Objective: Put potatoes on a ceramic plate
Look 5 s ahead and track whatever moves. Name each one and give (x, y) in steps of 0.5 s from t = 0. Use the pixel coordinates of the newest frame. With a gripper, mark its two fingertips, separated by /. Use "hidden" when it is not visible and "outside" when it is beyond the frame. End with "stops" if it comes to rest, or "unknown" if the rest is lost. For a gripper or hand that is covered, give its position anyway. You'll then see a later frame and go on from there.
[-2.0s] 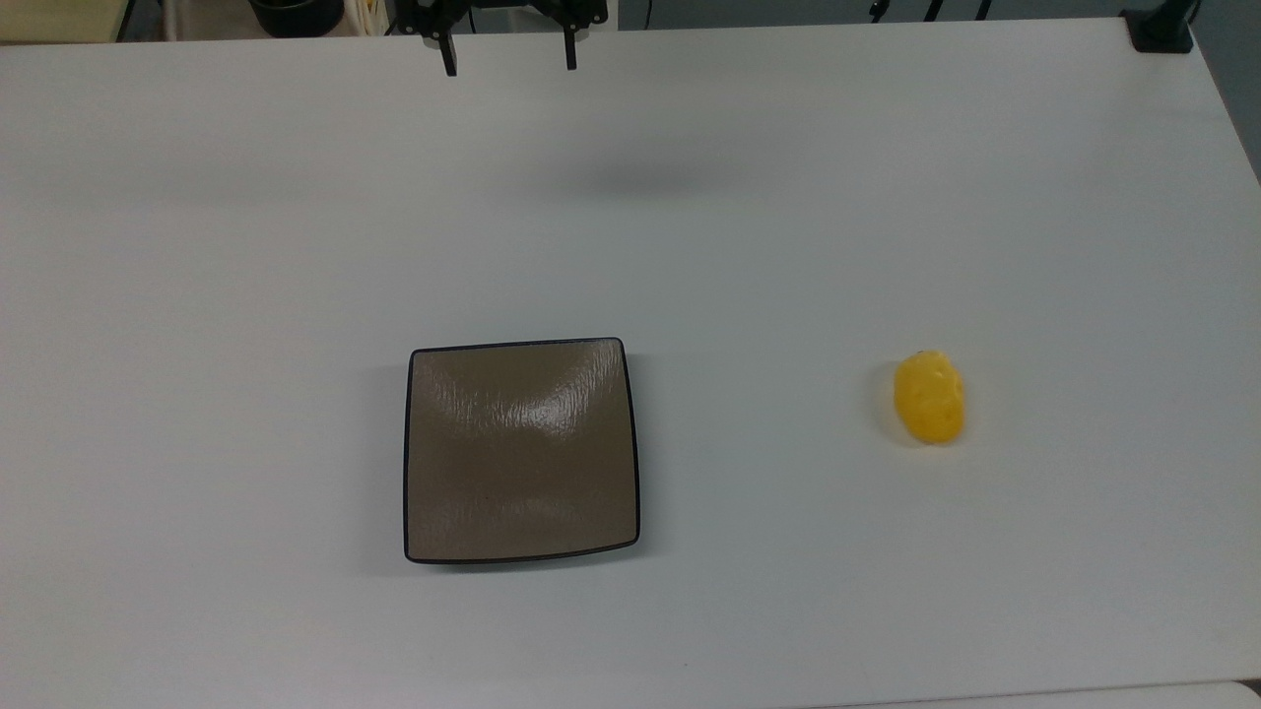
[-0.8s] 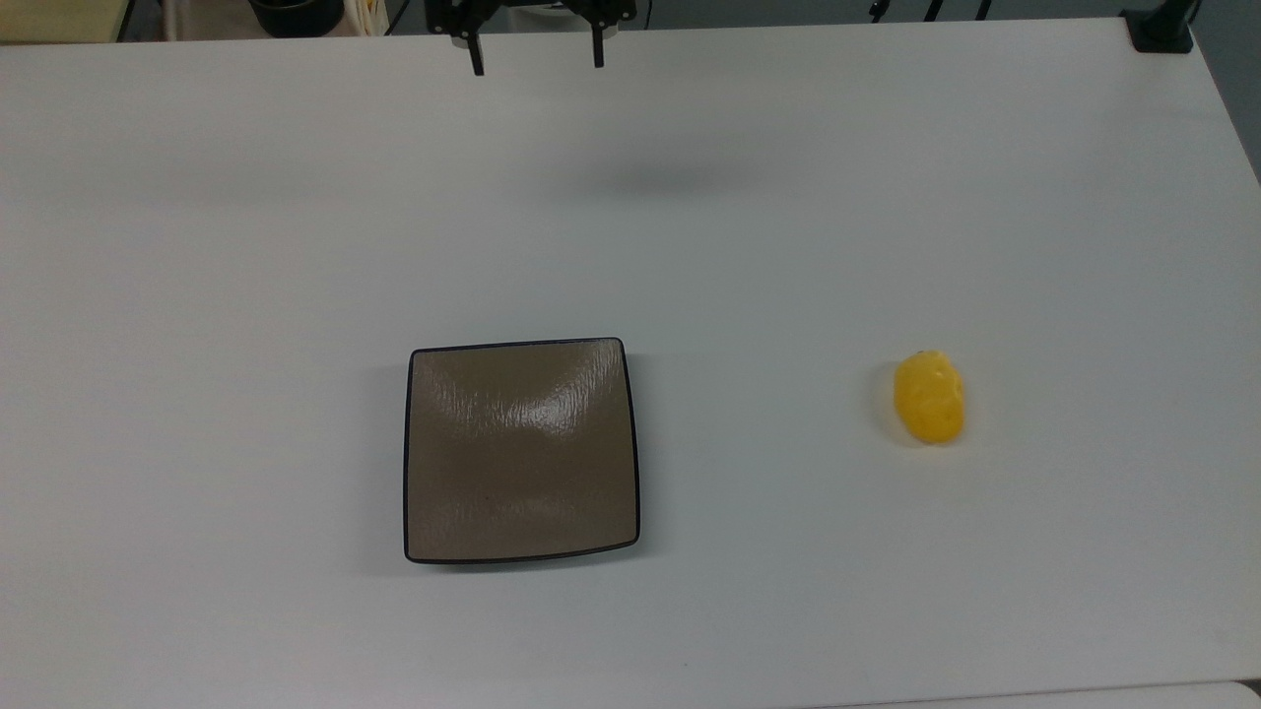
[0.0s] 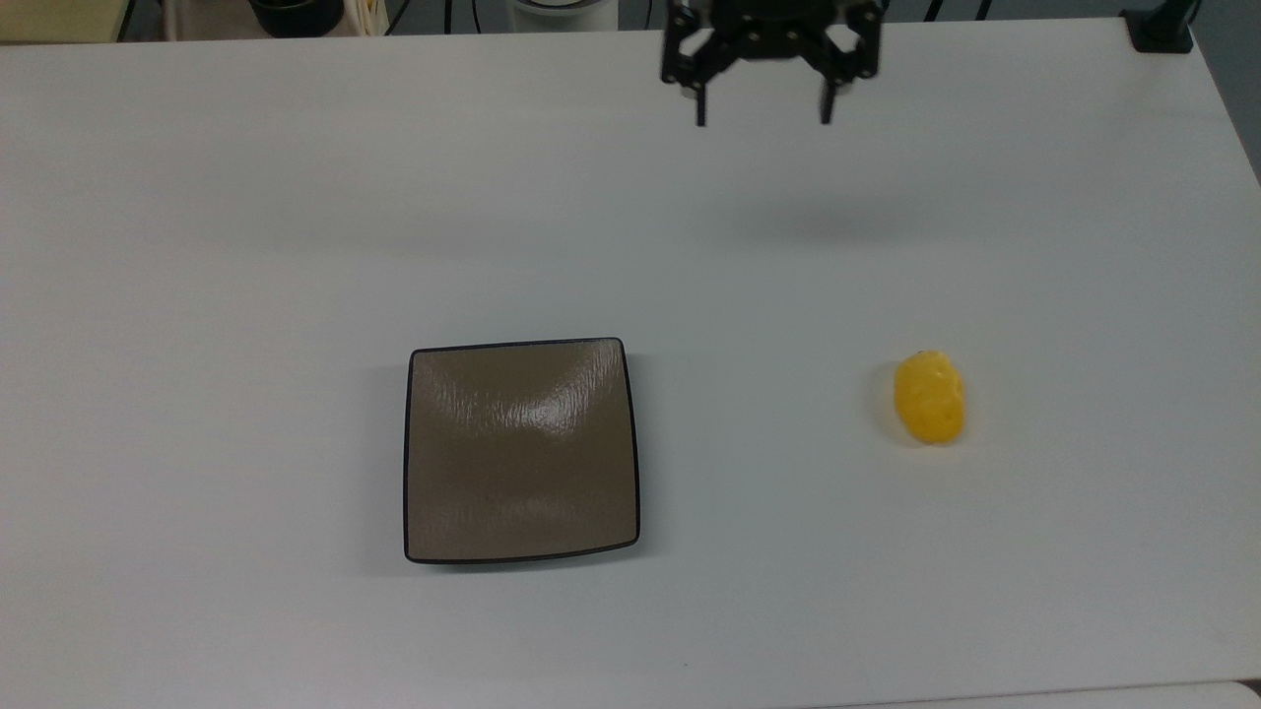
yellow potato: (930, 398) (930, 398) (930, 398) (930, 398) (930, 398) (930, 398) (932, 398) (938, 390) (943, 361) (906, 265) (782, 129)
gripper: (705, 119)/(817, 118) (806, 224)/(919, 223) (879, 274)/(988, 268) (915, 344)/(1017, 341) (911, 374)/(1006, 371) (897, 395)/(986, 392) (897, 406)/(972, 403) (905, 410)/(964, 408) (907, 389)/(969, 389) (870, 281)/(940, 288) (748, 126)/(826, 127)

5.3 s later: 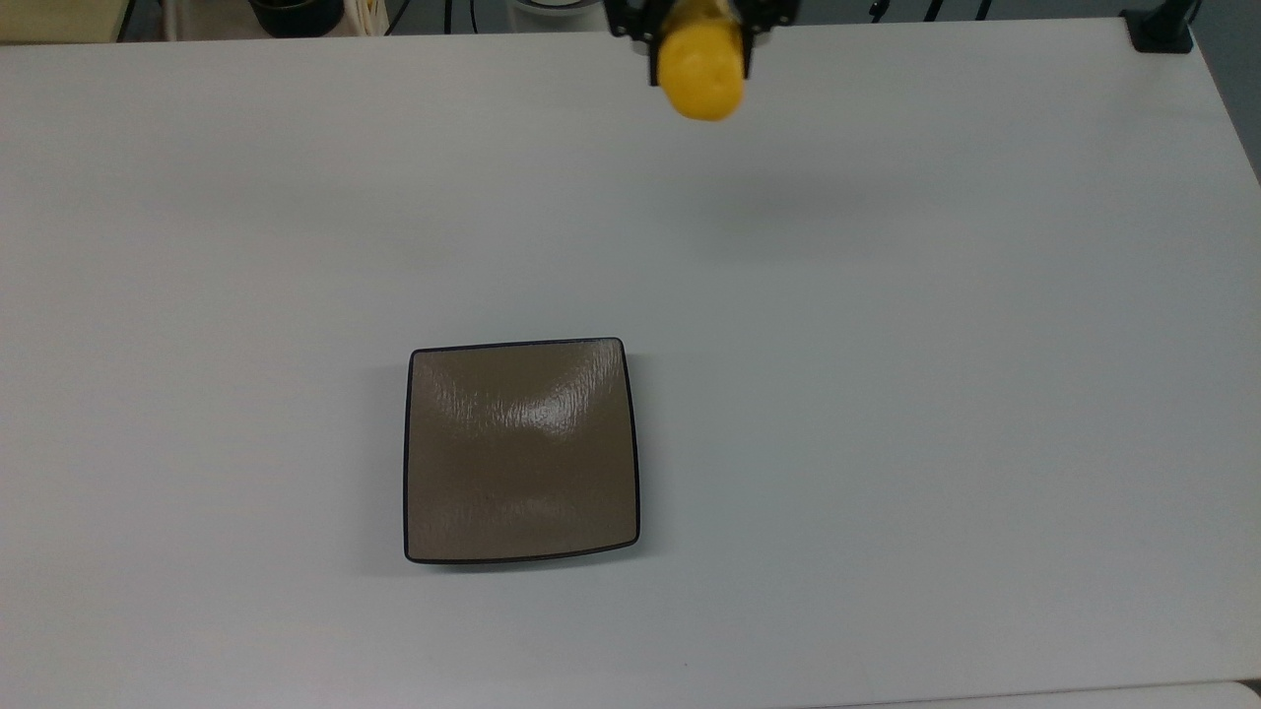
yellow potato: (699, 61) (572, 77) (483, 200) (466, 336) (508, 421) (522, 450) (520, 456) (534, 461) stops
gripper: (658, 80)/(737, 76) (532, 97)/(608, 87) (416, 200)/(492, 190) (436, 365)/(505, 358) (485, 442)/(550, 440) (498, 466)/(561, 465) (482, 462)/(576, 459) (474, 391)/(576, 386) (426, 144)/(540, 139) outside outside

